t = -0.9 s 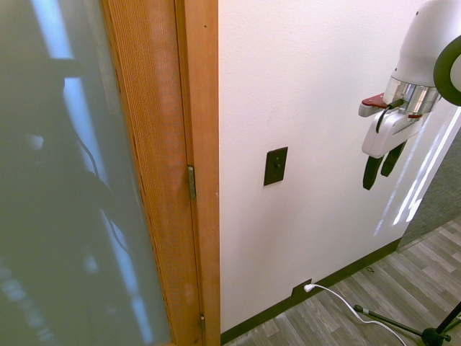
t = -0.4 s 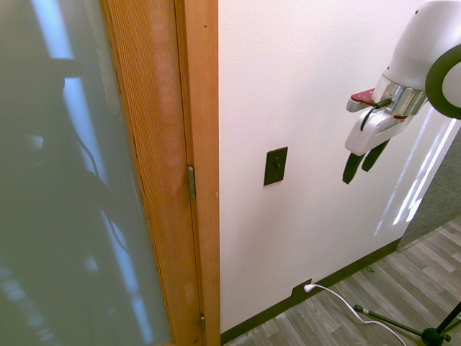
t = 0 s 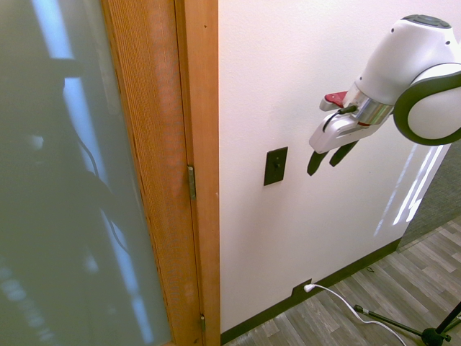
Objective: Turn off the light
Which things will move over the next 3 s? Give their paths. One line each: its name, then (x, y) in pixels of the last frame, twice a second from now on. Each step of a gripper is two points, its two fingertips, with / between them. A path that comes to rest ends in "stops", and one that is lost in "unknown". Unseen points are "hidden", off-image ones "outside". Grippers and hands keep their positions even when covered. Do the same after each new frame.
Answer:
robot gripper: (310, 175)/(332, 166) (283, 168)/(309, 159) (279, 167)/(300, 160) (274, 166)/(291, 161) (275, 165)/(279, 164) stops

